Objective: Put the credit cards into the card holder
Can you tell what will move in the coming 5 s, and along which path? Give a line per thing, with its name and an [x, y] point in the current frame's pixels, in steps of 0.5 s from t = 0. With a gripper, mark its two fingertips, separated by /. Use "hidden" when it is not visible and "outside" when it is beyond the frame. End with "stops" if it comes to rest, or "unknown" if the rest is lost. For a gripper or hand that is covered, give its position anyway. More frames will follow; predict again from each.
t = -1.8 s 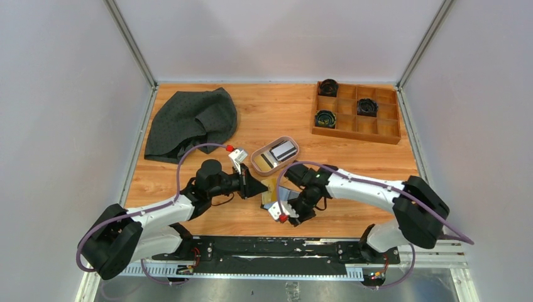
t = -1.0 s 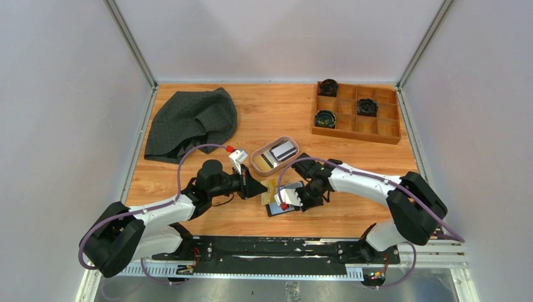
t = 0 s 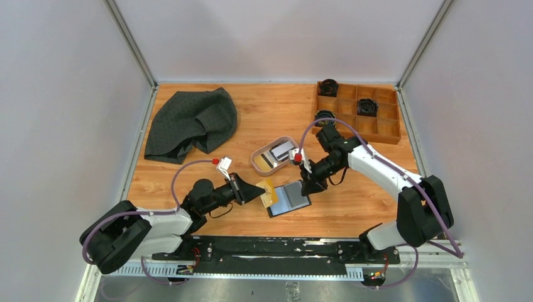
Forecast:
yellow credit card: [267, 193] [270, 195] [272, 195] [272, 194] [274, 196] [277, 196] stops
robot's left gripper: [265, 190]/[265, 190] [267, 190]/[267, 190] [269, 191]/[269, 191] [269, 189]/[269, 189] [273, 193]/[273, 193] [275, 193]/[275, 193] stops

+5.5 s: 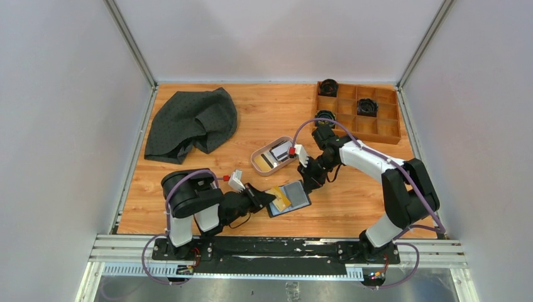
yellow credit card: [279, 199] [280, 198] [280, 197] [281, 196] [284, 197] [286, 198] [287, 199] [288, 199] [289, 200] [293, 200] [295, 201]
robot's left gripper: [276, 195]/[276, 195] [277, 195]/[277, 195] [278, 195]/[278, 195] [277, 193]/[277, 193] [280, 195]/[280, 195] [283, 196]/[283, 196] [283, 196]/[283, 196] [285, 197]/[285, 197] [285, 199]/[285, 199] [290, 199]/[290, 198] [291, 200]/[294, 196]

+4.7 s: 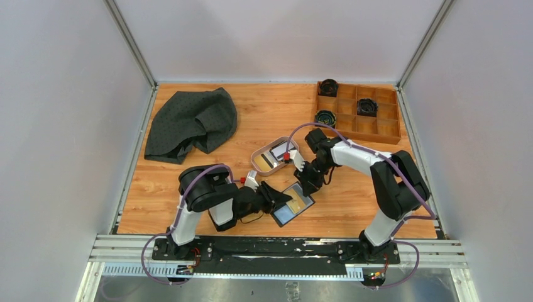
robot's left gripper: [290, 200]/[292, 197] [291, 200]/[294, 196] [291, 201]/[294, 196] [290, 201]/[293, 196] [290, 200]/[292, 195] [285, 198]/[289, 194] [271, 178]/[279, 180] [243, 157]/[262, 164] [239, 163]/[259, 169] [240, 163]/[261, 169] [229, 153]/[251, 160]
robot's right gripper: [304, 195]/[304, 194] [294, 200]/[293, 199] [284, 212]/[284, 212] [289, 208]/[289, 208] [293, 202]/[293, 202] [296, 204]/[296, 203] [311, 183]/[311, 180] [311, 149]/[312, 138] [306, 103]/[310, 94] [313, 89]/[318, 84] [310, 113]/[317, 99]

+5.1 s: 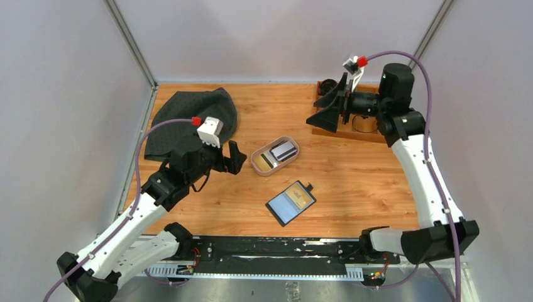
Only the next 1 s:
robot's left gripper: [223, 148]/[246, 155] [211, 149]/[234, 157] [210, 149]/[233, 158]
robot's right gripper: [307, 119]/[314, 104] [305, 129]/[314, 111] [304, 146]/[312, 128]

